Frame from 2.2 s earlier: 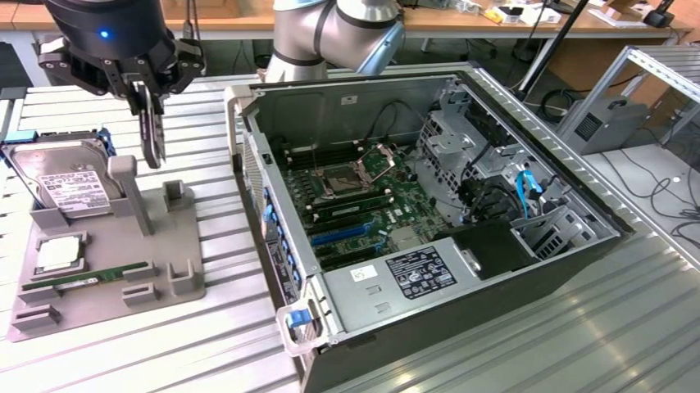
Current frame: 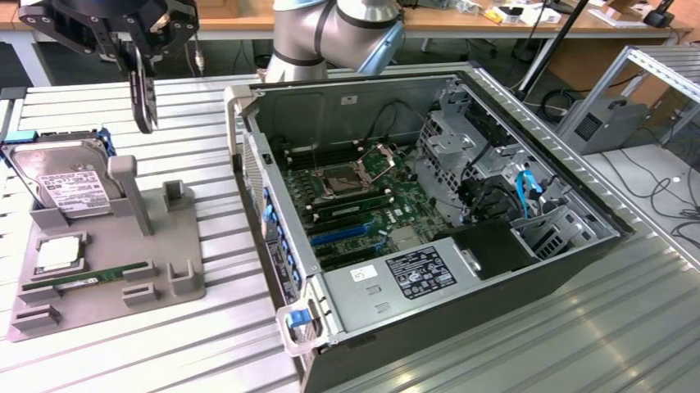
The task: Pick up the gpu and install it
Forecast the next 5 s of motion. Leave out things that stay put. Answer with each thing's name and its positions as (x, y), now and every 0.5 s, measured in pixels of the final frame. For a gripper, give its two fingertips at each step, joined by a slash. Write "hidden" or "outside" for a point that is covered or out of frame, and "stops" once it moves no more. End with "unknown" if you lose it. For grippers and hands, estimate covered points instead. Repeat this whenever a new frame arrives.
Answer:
graphics card: (141, 88) (139, 81) (137, 74) (136, 68) (135, 61) (134, 55) (132, 48) (130, 40) (130, 37) stops
gripper: (147, 65)/(129, 65) (145, 58)/(127, 58) (143, 51)/(125, 50) (142, 44)/(123, 43) (140, 37)/(122, 36) (139, 30)/(120, 30) (137, 24)/(118, 23) (135, 16)/(116, 15) (134, 9)/(114, 8) outside outside

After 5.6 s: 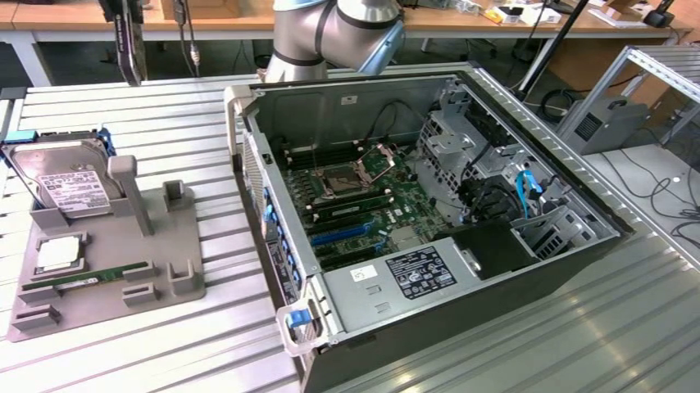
graphics card: (128, 32) (130, 48) (132, 64) (135, 80) (137, 96) (142, 97) (147, 98) (151, 100) (157, 100) (163, 99) (168, 98)
gripper: (133, 6)/(113, 5) (136, 26)/(117, 25) (140, 45)/(120, 45) (143, 63)/(122, 63) (144, 78)/(124, 78) (146, 89)/(125, 91) (146, 89)/(125, 91) (157, 89)/(136, 90) (165, 88)/(145, 89) (173, 87)/(152, 89) (179, 87)/(159, 88)

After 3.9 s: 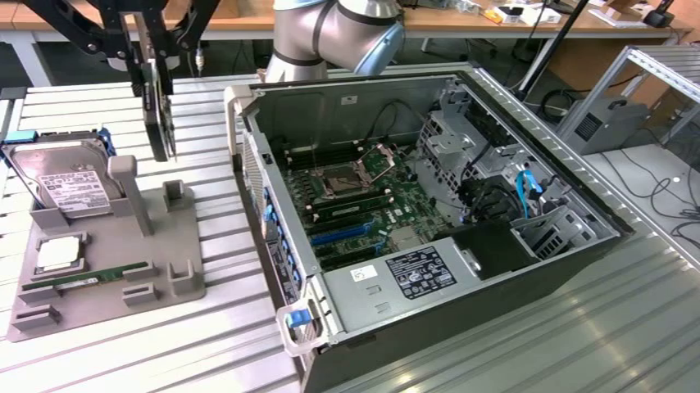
graphics card: (155, 100) (161, 99) (167, 98) (173, 97) (179, 96) (185, 96) (190, 95) (195, 95) (200, 94) (204, 94) (208, 94)
gripper: (163, 88)/(143, 89) (171, 88)/(151, 89) (178, 87)/(158, 88) (184, 87)/(165, 88) (189, 86)/(169, 88) (194, 86)/(175, 87) (199, 86)/(180, 87) (203, 85)/(184, 87) (208, 85)/(189, 86) (211, 85)/(193, 86) (215, 85)/(197, 86)

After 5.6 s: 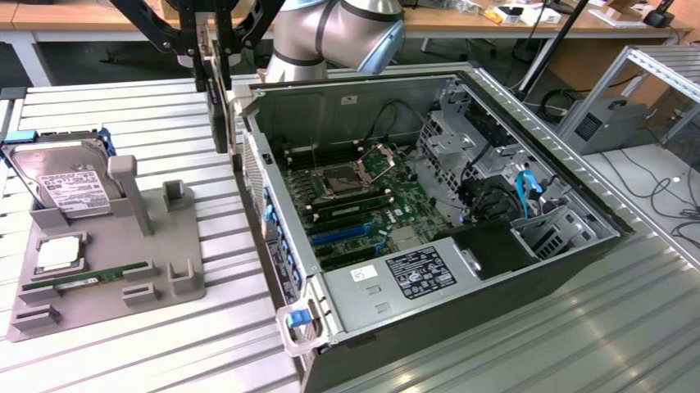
graphics card: (217, 93) (223, 93) (228, 93) (233, 92) (238, 92) (243, 91) (248, 91) (255, 90) (261, 90) (267, 90) (272, 90)
gripper: (222, 84)/(203, 85) (226, 84)/(208, 85) (233, 83)/(215, 84) (237, 83)/(219, 84) (241, 83)/(223, 84) (246, 82)/(229, 83) (253, 82)/(236, 83) (258, 82)/(241, 83) (264, 81)/(247, 82) (269, 81)/(253, 82) (275, 80)/(258, 81)

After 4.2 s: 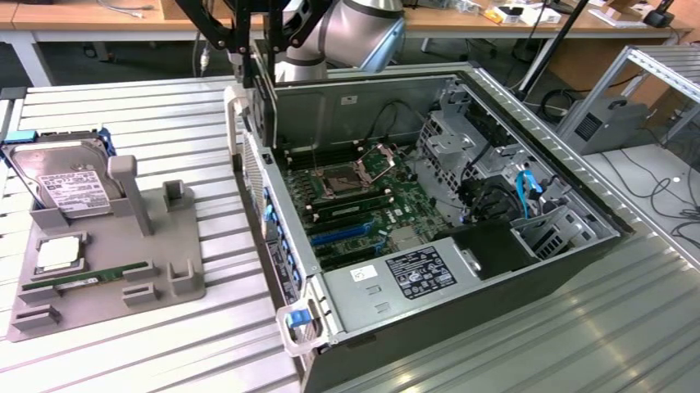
graphics card: (264, 90) (269, 90) (274, 90) (279, 91) (282, 91) (284, 91) (287, 92) (289, 92) (292, 92) (294, 93) (296, 98)
gripper: (265, 81)/(249, 82) (272, 81)/(255, 82) (276, 80)/(260, 81) (281, 80)/(264, 81) (283, 80)/(267, 81) (285, 80)/(269, 81) (287, 81)/(271, 81) (290, 81)/(274, 82) (293, 81)/(277, 82) (295, 82)/(280, 83) (298, 85)/(282, 86)

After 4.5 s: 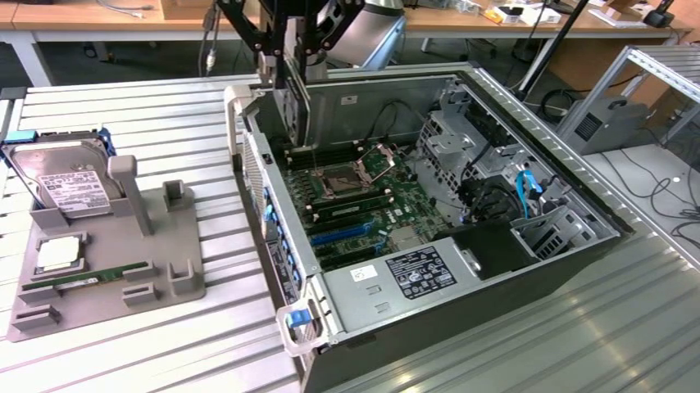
graphics card: (294, 93) (296, 98) (298, 102) (299, 107) (301, 112) (306, 116) (312, 119) (318, 123) (324, 127) (329, 130) (334, 131)
gripper: (295, 82)/(280, 83) (298, 85)/(282, 86) (300, 89)/(284, 90) (301, 93)/(286, 94) (303, 99)/(288, 100) (307, 105)/(293, 107) (313, 109)/(298, 110) (320, 113)/(306, 114) (324, 116)/(311, 117) (330, 119)/(317, 121) (335, 122)/(321, 123)

